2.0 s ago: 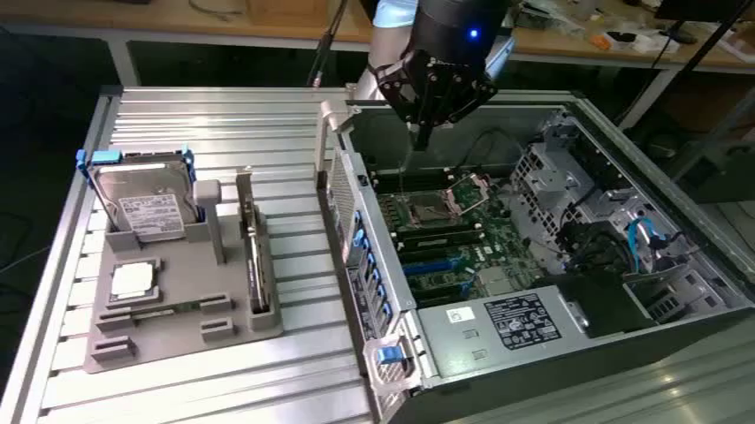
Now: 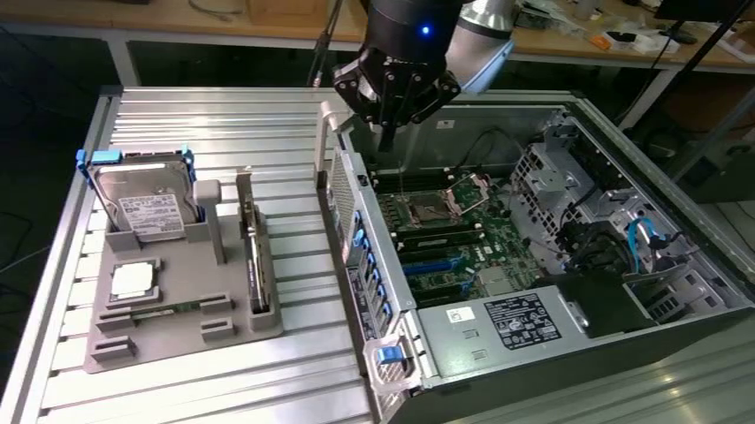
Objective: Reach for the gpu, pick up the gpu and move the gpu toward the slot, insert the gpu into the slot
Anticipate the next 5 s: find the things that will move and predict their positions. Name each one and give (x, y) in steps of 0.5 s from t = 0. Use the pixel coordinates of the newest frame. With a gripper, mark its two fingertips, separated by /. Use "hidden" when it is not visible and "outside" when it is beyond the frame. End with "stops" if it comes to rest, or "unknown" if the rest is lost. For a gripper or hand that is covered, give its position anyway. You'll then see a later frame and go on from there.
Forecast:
gripper: (382, 145)/(381, 145) (374, 146)/(374, 146) (367, 146)/(367, 146) (358, 146)/(358, 146) (349, 147)/(348, 147) (337, 147)/(337, 147) (326, 148)/(325, 148) (314, 148)/(313, 148) (299, 149)/(299, 149) (287, 149)/(287, 149) (275, 150)/(275, 150)

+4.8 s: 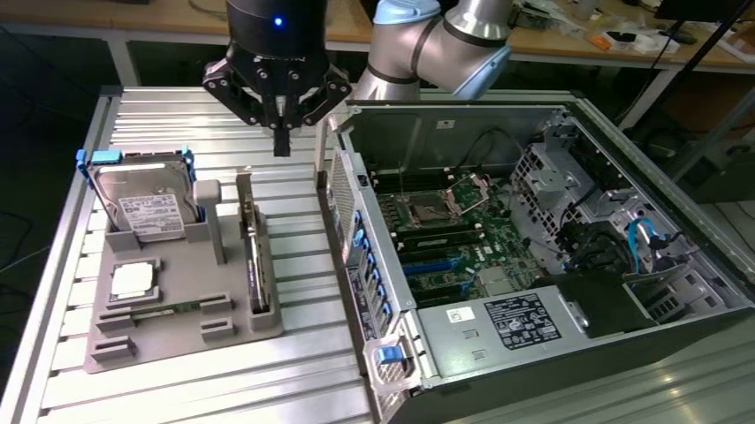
gripper: (281, 149)/(280, 149) (268, 150)/(268, 150) (257, 150)/(257, 150) (245, 151)/(245, 151) (233, 151)/(232, 151) (230, 152)/(230, 152) (231, 152)/(230, 152) (242, 151)/(218, 152) (254, 150)/(204, 151) (258, 151)/(194, 154) (258, 157)/(194, 162)

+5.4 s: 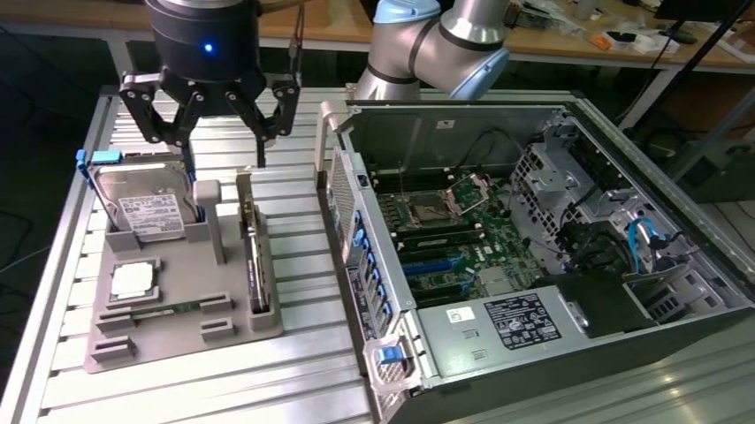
gripper: (257, 162)/(195, 167) (256, 169)/(196, 175) (251, 177)/(199, 183) (250, 184)/(198, 189) (248, 196)/(196, 201) (251, 203)/(199, 209) (260, 207)/(209, 212) (266, 209)/(215, 214) (268, 212)/(218, 217) (269, 216)/(220, 222) (270, 220)/(221, 226)

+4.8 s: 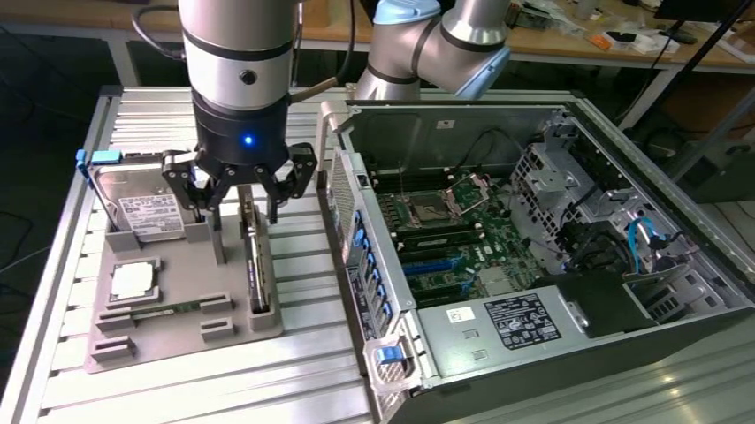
gripper: (270, 218)/(221, 224) (270, 222)/(221, 229) (271, 225)/(223, 232) (274, 225)/(226, 232) (274, 228)/(226, 236) (273, 234)/(225, 241) (273, 238)/(226, 245) (273, 243)/(227, 251) (270, 248)/(225, 256) stops

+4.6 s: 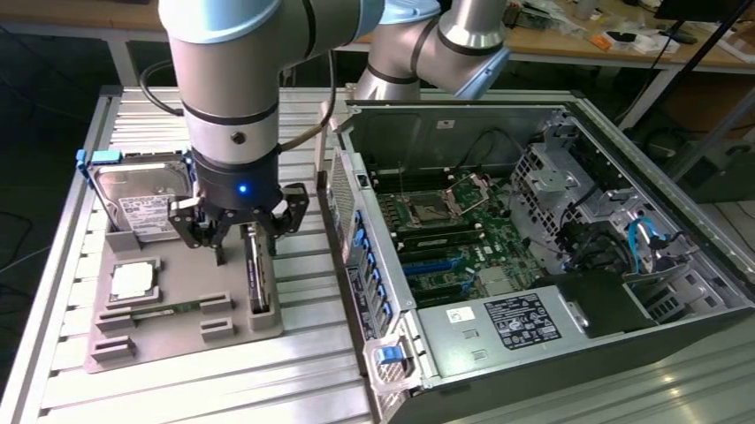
graphics card: (256, 256) (256, 256) (256, 256) (256, 256) (256, 255) (255, 254) (254, 253) (254, 252) (253, 248) (252, 244) (251, 239)
gripper: (271, 250)/(225, 258) (272, 251)/(227, 259) (272, 253)/(228, 261) (267, 256)/(234, 262) (258, 259)/(243, 261) (258, 259)/(243, 262) (258, 257)/(243, 260) (257, 250)/(242, 252) (257, 245)/(241, 247) (256, 240)/(240, 242) (256, 235)/(240, 238)

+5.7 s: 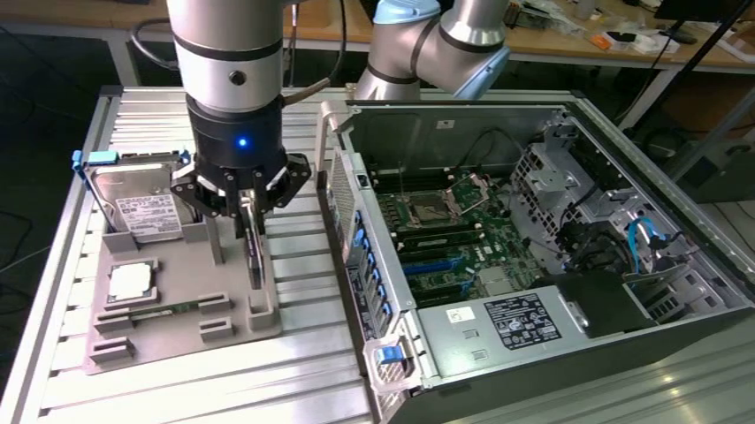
graphics card: (250, 233) (249, 229) (248, 221) (246, 211) (246, 199) (245, 188) (244, 176) (242, 168) (241, 161) (240, 155) (239, 148)
gripper: (255, 229)/(239, 231) (254, 225)/(239, 227) (254, 216)/(238, 218) (253, 205)/(236, 207) (251, 191)/(234, 193) (250, 178)/(232, 180) (249, 167)/(231, 169) (248, 158)/(229, 160) (248, 151)/(228, 152) (247, 141)/(227, 142) (246, 130)/(226, 131)

